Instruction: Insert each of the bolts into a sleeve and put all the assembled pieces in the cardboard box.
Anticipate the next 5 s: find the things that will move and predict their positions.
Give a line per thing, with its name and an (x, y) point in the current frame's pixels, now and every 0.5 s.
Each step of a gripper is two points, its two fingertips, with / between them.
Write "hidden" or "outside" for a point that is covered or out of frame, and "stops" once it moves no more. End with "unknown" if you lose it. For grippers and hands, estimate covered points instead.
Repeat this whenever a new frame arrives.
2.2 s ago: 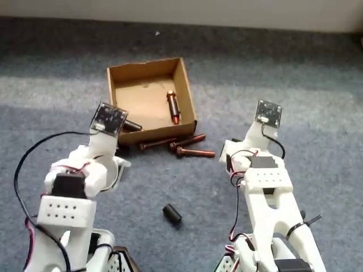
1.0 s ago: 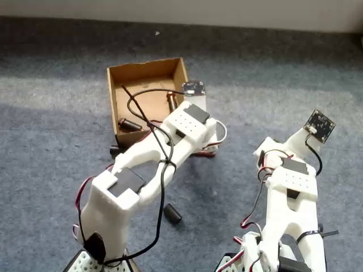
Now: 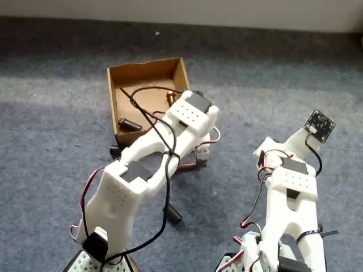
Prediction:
copper bolt: (188, 167) (184, 166) (186, 162) (190, 159) (192, 156) (184, 159) (166, 163) (159, 165) (159, 165) (156, 166) (149, 166)
left gripper: (178, 164)/(199, 168) (153, 166)/(171, 173) (153, 162)/(169, 171) (159, 156)/(174, 166) (164, 153)/(177, 163) (154, 151)/(166, 161) (128, 149)/(141, 158) (130, 157)/(148, 163) (147, 162)/(166, 168) (150, 162)/(162, 165) (145, 162)/(154, 163)

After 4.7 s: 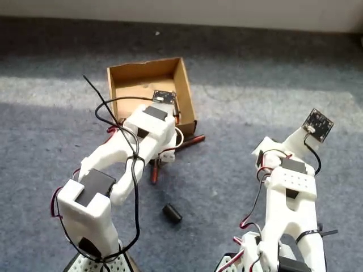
copper bolt: (155, 166) (146, 161) (142, 136) (151, 133) (160, 130) (162, 133) (162, 134) (151, 129) (157, 138) (164, 146) (169, 150)
black sleeve: (273, 146) (263, 146) (215, 151) (194, 158) (174, 166) (169, 159) (169, 159) (167, 156) (168, 157) (168, 158) (168, 155)
left gripper: (151, 163)/(160, 164) (142, 158)/(151, 160) (137, 139)/(147, 141) (145, 136)/(158, 137) (154, 132)/(169, 133) (155, 133)/(170, 135) (155, 134)/(170, 136) (146, 130)/(159, 131) (145, 131)/(162, 134) (143, 131)/(164, 137) (138, 135)/(162, 142)
right gripper: (267, 146)/(277, 152) (256, 147)/(267, 153) (208, 154)/(221, 155) (187, 164)/(200, 159) (167, 174)/(178, 164) (163, 167)/(174, 154) (163, 166)/(173, 152) (161, 165)/(173, 152) (161, 165)/(173, 153) (161, 166)/(173, 153) (160, 162)/(172, 150)

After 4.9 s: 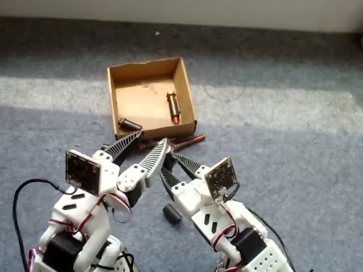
copper bolt: (169, 154) (168, 134) (166, 114) (163, 100) (155, 111) (148, 120) (146, 121) stops
black sleeve: (168, 159) (167, 137) (166, 115) (163, 100) (156, 112) (149, 121) (148, 122) stops
left gripper: (142, 131)/(166, 139) (123, 148)/(143, 154) (103, 165)/(120, 169) (87, 179)/(101, 181) stops
right gripper: (161, 167)/(172, 154) (160, 145)/(172, 135) (159, 122)/(172, 116) (160, 106)/(174, 102) (164, 110)/(184, 105) (168, 122)/(191, 115) (166, 163)/(187, 154) (165, 205)/(183, 192) (163, 215)/(180, 202) (161, 217)/(178, 203) (165, 217)/(177, 207)

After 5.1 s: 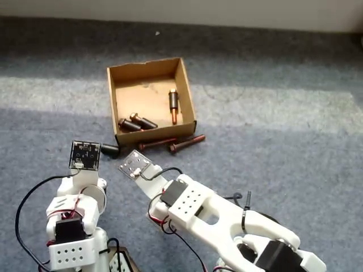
copper bolt: (158, 144) (158, 144) (158, 144) (158, 144) (158, 144) (158, 144) (158, 143) hidden hidden (104, 151) (111, 158)
black sleeve: hidden hidden (177, 176) (194, 163) (205, 158) (216, 155) stops
left gripper: (87, 179)/(101, 181) (87, 179)/(101, 181) (87, 179)/(101, 181) (80, 170)/(96, 173) (89, 159)/(104, 162) (120, 152)/(136, 158) (143, 142)/(156, 150) (138, 141)/(149, 147) (127, 142)/(136, 146) (106, 149)/(114, 150) (102, 148)/(116, 153)
right gripper: (166, 216)/(176, 207) (165, 216)/(175, 207) (172, 188)/(183, 181) (188, 168)/(201, 165) (199, 162)/(212, 161) (210, 159)/(223, 159) stops

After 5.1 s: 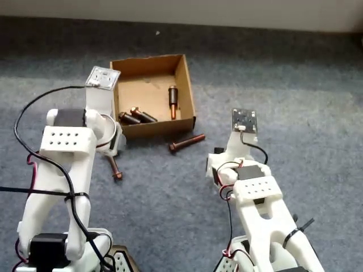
copper bolt: (112, 160) (112, 160) (112, 160) (110, 161) (108, 161) (108, 161) (127, 157) (139, 152) (138, 153) (135, 155) (132, 158)
black sleeve: (112, 150) (112, 150) hidden hidden hidden hidden hidden hidden hidden hidden (106, 155)
left gripper: (102, 148)/(117, 153) (88, 141)/(94, 156) (105, 150)/(108, 166) (104, 154)/(106, 169) (97, 159)/(102, 174) (92, 167)/(100, 182) (121, 155)/(131, 167) (135, 145)/(143, 159) (138, 145)/(141, 160) (140, 150)/(141, 161) (139, 152)/(141, 159)

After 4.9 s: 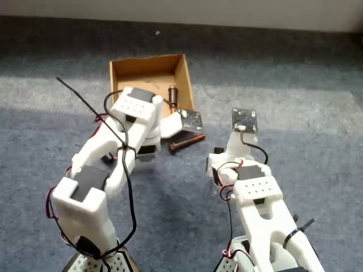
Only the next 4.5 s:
copper bolt: (132, 158) hidden (145, 120) (158, 117) (162, 121) (167, 125) (172, 129) (171, 126) (173, 129) (177, 143)
black sleeve: (219, 154) (218, 154) (200, 154) (182, 144) (181, 146) (180, 148) stops
left gripper: (141, 154)/(142, 162) (131, 144)/(137, 151) (140, 123)/(150, 126) (152, 116)/(165, 118) (156, 118)/(170, 122) (160, 121)/(175, 125) (164, 123)/(179, 129) (163, 121)/(179, 127) (166, 123)/(180, 129) (156, 126)/(178, 133)
right gripper: (212, 158)/(225, 159) (212, 158)/(225, 159) (193, 158)/(206, 156) (174, 150)/(189, 142) (173, 152)/(187, 143) (172, 154)/(186, 144) (172, 155)/(184, 145) stops

